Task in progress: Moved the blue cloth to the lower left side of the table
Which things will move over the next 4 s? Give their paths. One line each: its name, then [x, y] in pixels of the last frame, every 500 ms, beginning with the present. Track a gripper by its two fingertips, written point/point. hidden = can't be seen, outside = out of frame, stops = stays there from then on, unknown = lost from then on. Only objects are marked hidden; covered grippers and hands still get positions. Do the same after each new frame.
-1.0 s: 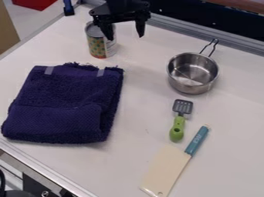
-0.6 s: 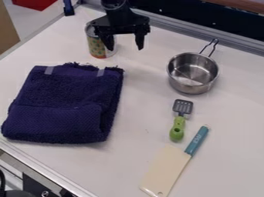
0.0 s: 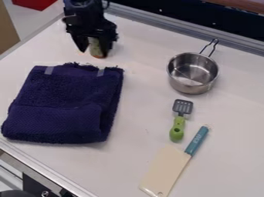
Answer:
dark blue folded cloth: [65, 104] [65, 104] [65, 104] [71, 106] [78, 108] [85, 114] [86, 125] stops
black robot gripper: [83, 52]/[105, 56] [56, 73]/[64, 74] [54, 95]/[59, 95] [66, 97]/[71, 98] [78, 98]/[82, 100] [86, 104]/[91, 106] [88, 111]/[92, 113] [87, 102]/[92, 104] [87, 94]/[92, 96]

